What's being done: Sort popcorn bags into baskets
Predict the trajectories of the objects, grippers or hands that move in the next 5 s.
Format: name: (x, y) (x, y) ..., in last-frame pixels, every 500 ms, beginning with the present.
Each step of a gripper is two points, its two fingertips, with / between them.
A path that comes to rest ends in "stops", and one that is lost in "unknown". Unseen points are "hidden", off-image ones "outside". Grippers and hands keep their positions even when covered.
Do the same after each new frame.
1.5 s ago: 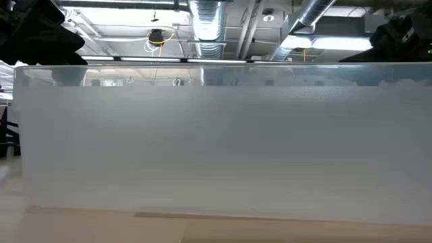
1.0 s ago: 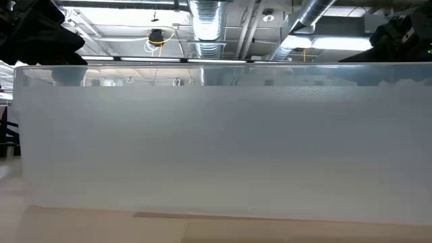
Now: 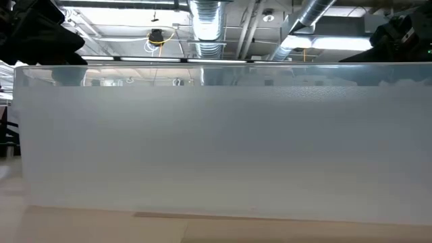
left gripper: (88, 63)/(85, 42) (95, 66)/(94, 51) (103, 69)/(102, 60) (109, 71)/(109, 68) (109, 74)/(108, 71) (109, 75)/(108, 72) (109, 56)/(108, 50) (113, 26)/(104, 9) (105, 70)/(92, 60) (97, 120)/(79, 116) (99, 141)/(79, 138)
right gripper: (325, 72)/(328, 65) (325, 72)/(328, 65) (325, 72)/(328, 65) (325, 72)/(328, 65) (325, 72)/(327, 65) (324, 72)/(326, 65) (333, 73)/(331, 60) (333, 48)/(334, 29) (327, 55)/(326, 37) (321, 63)/(319, 45) (319, 61)/(319, 41)

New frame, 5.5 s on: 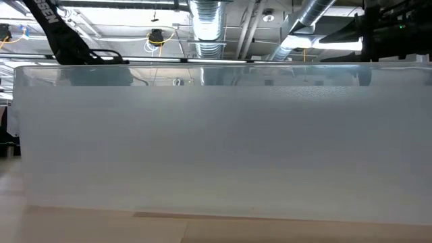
translucent plastic bin: (225, 142) (225, 142) (225, 142) (225, 142) (225, 142) (225, 142) (228, 142) (243, 141) (255, 141) stops
red popcorn bag: hidden hidden hidden (173, 27) (227, 18) (298, 45) (347, 89) (362, 141) (358, 184) stops
left gripper: (108, 152)/(95, 150) (105, 148)/(99, 147) (123, 115)/(118, 113) (140, 39)/(141, 36) (189, 7)/(194, 4) (246, 33)/(252, 29) (271, 71)/(283, 68) (271, 82)/(309, 82) (250, 83)/(309, 81) (161, 58)/(181, 49) (159, 111)/(135, 108)
right gripper: (319, 61)/(319, 41) (319, 61)/(319, 41) (319, 61)/(319, 41) (321, 68)/(319, 48) (323, 77)/(320, 59) (329, 84)/(326, 67) (331, 85)/(327, 69) (333, 87)/(326, 71) (337, 86)/(324, 76) (337, 86)/(323, 78) (344, 90)/(327, 84)

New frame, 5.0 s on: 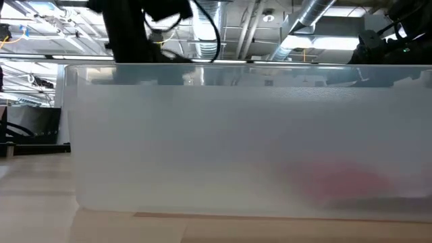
left gripper: (159, 111)/(135, 108) (152, 132)/(118, 128) (155, 145)/(125, 143) (150, 148)/(136, 146) (169, 119)/(162, 119) (173, 111)/(166, 111) (169, 117)/(163, 117) (164, 127)/(156, 127) (164, 138)/(150, 138) (171, 135)/(151, 135) (180, 118)/(164, 119)
right gripper: (344, 90)/(327, 84) (344, 90)/(327, 84) (344, 90)/(326, 84) (343, 90)/(325, 83) (342, 88)/(324, 81) (357, 104)/(340, 97) (329, 116)/(312, 112) (309, 126)/(289, 123) (293, 133)/(273, 130) (281, 130)/(263, 127) (267, 118)/(253, 115)

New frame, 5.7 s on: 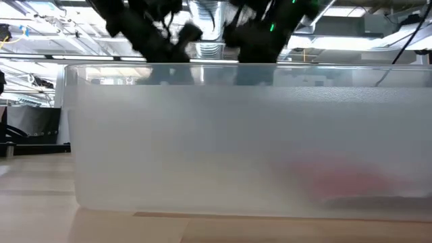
red popcorn bag: hidden (224, 33) (210, 38) (202, 103) (214, 170) (209, 177) (205, 183) (202, 187) stops
left gripper: (192, 95)/(184, 96) (193, 47)/(195, 38) (177, 48)/(183, 37) (161, 67)/(178, 63) (159, 93)/(182, 93) (155, 107)/(161, 106) (151, 120)/(141, 119) (146, 130)/(129, 129) (141, 135)/(131, 134) (143, 118)/(140, 116) (156, 68)/(158, 65)
right gripper: (246, 101)/(240, 99) (242, 46)/(239, 39) (261, 45)/(258, 35) (276, 40)/(274, 32) (278, 45)/(275, 39) (265, 60)/(262, 54) (253, 76)/(248, 70) (243, 89)/(237, 84) (237, 99)/(230, 95) (245, 88)/(238, 84) (274, 46)/(269, 42)

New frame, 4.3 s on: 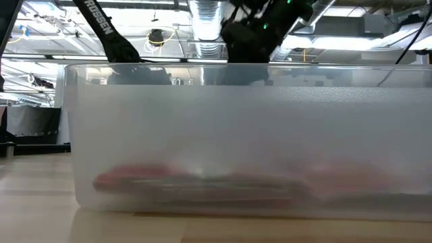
clear-wrapped popcorn bag: hidden hidden (198, 36) (240, 49) (294, 65) (347, 81) (362, 125) (368, 161) stops
left gripper: (138, 138)/(132, 137) (151, 88)/(151, 85) (164, 38)/(169, 34) (198, 42)/(206, 39) (239, 61)/(247, 58) (279, 79)/(289, 78) (286, 82)/(305, 70) (258, 66)/(288, 42) (192, 63)/(201, 50) (178, 112)/(166, 107) (171, 138)/(153, 136)
right gripper: (233, 105)/(226, 101) (262, 63)/(256, 59) (291, 21)/(287, 17) (304, 13)/(301, 9) (313, 14)/(310, 10) (322, 15)/(319, 11) (324, 16)/(321, 11) (323, 17)/(320, 13) (318, 29)/(314, 23) (310, 50)/(303, 46) (301, 60)/(292, 58)

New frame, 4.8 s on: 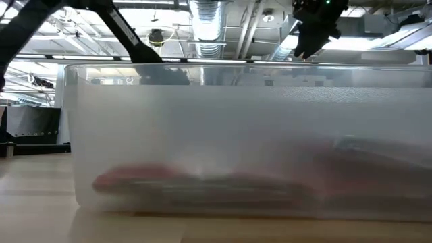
clear-wrapped popcorn bag: hidden hidden hidden hidden (190, 42) (200, 52) (198, 88) (195, 142) (209, 157) stops
left gripper: (172, 135)/(152, 133) (169, 142)/(155, 140) (165, 142)/(159, 140) (164, 94)/(163, 92) (162, 47)/(167, 44) (159, 45)/(167, 36) (160, 66)/(169, 62) (157, 82)/(179, 79) (154, 84)/(196, 62) (173, 95)/(182, 85) (192, 105)/(169, 108)
right gripper: (304, 59)/(296, 57) (297, 61)/(288, 59) (296, 60)/(287, 58) (296, 60)/(286, 57) (295, 59)/(286, 56) (295, 59)/(286, 56) (295, 59)/(286, 56) (295, 59)/(286, 56) (291, 58)/(283, 53) (296, 85)/(285, 81) (300, 111)/(287, 108)

